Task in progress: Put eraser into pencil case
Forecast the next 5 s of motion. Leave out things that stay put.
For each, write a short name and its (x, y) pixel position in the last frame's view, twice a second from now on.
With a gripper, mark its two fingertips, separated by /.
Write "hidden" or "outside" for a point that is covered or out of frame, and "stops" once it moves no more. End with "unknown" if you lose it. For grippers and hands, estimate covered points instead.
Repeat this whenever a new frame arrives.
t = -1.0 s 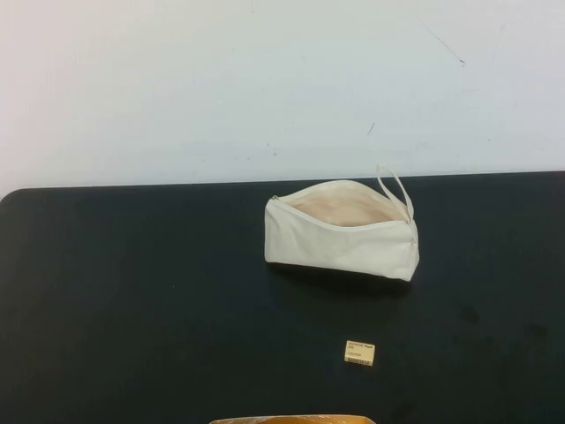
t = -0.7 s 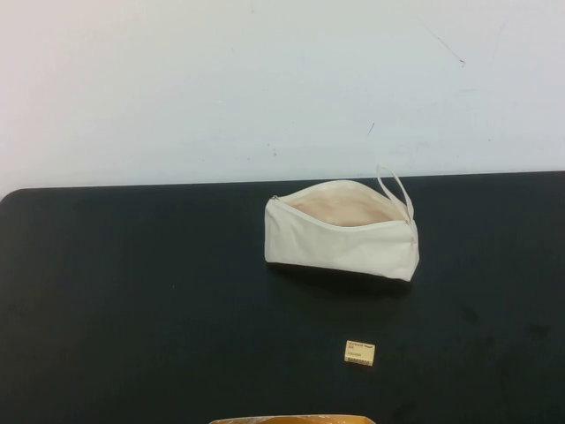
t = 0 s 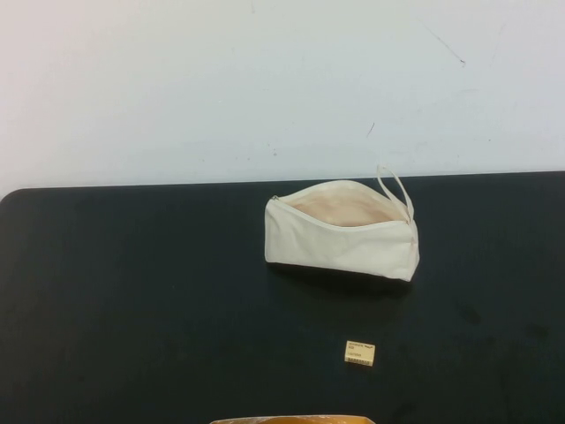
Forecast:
small yellow eraser: (359, 353) (359, 353) (359, 353) (359, 353) (359, 353) (359, 353) (359, 353) (359, 353) (356, 350) (342, 336) (333, 328)
robot's right gripper: outside outside outside outside outside (563, 376)/outside (418, 367)/(424, 324) (365, 368)/(365, 329) (355, 380)/(357, 343) (353, 375)/(355, 358) (309, 264)/(310, 248)

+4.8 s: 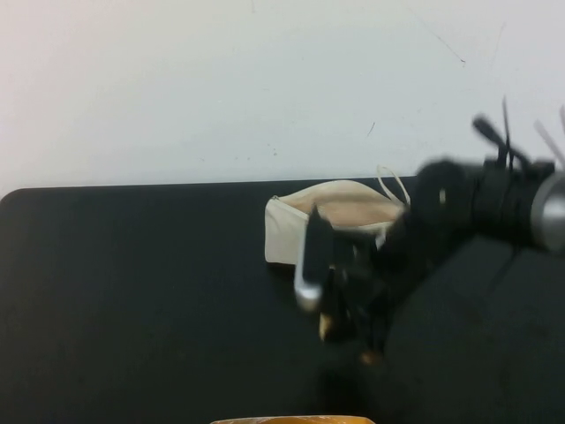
robot's right gripper: (331, 342)/(332, 326) (304, 158)/(311, 142) (332, 186)/(351, 162) (432, 98)/(433, 96) outside outside outside outside outside outside outside

